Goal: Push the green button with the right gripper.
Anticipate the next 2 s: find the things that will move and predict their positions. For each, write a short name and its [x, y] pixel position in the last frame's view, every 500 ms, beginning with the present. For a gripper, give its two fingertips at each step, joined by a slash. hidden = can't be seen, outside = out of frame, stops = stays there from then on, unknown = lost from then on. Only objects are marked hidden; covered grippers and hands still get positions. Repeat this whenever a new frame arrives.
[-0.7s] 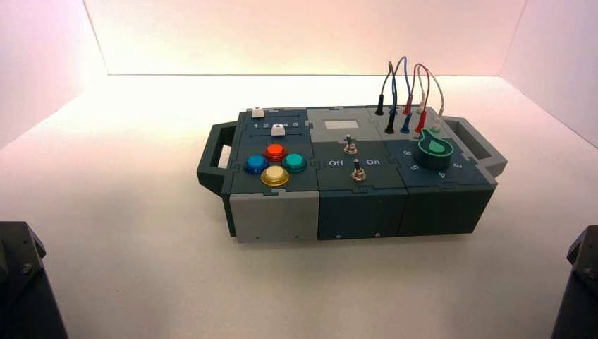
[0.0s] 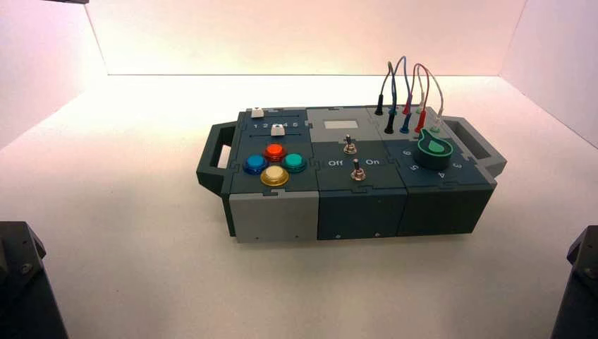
robot's left gripper: outside [81, 5]/[81, 5] stops
robot's right gripper: outside [382, 19]/[382, 19] [319, 89]/[319, 89] [298, 116]/[299, 116] [297, 136]/[297, 136]

